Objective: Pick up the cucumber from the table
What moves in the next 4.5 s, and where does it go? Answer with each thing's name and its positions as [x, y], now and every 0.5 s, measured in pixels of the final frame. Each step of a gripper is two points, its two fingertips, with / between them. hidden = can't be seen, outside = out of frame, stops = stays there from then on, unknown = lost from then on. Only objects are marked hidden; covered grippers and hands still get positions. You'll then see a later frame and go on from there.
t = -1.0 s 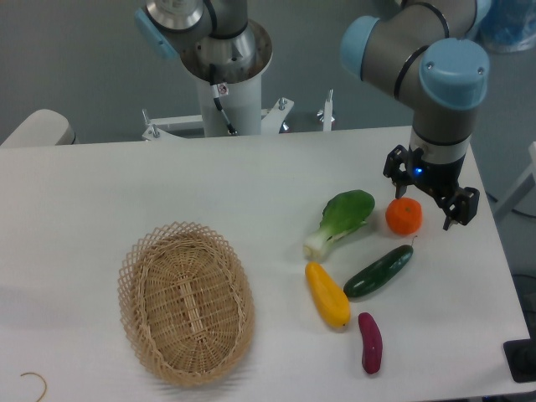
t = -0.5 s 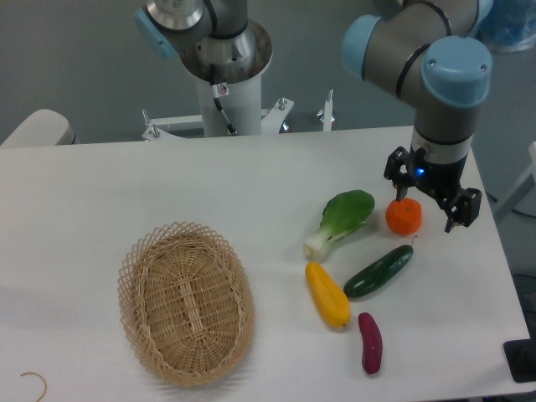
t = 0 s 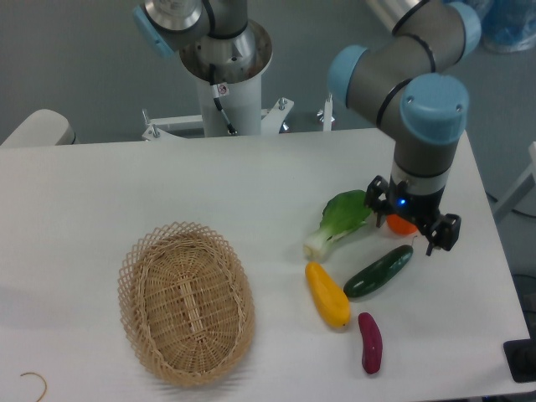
dark green cucumber: [379, 272] [379, 272] [379, 272] [379, 272] [379, 272] [381, 276] [381, 280] [367, 271] [354, 262] [346, 257]
gripper: [427, 252]/[381, 227] [419, 275]/[376, 250] [420, 293]/[379, 268] [414, 287]/[376, 262] [409, 285]/[372, 260] [396, 281]/[380, 270] [395, 278]/[390, 274] [413, 258]/[408, 254] [375, 244]/[369, 240] [337, 257]/[331, 253]

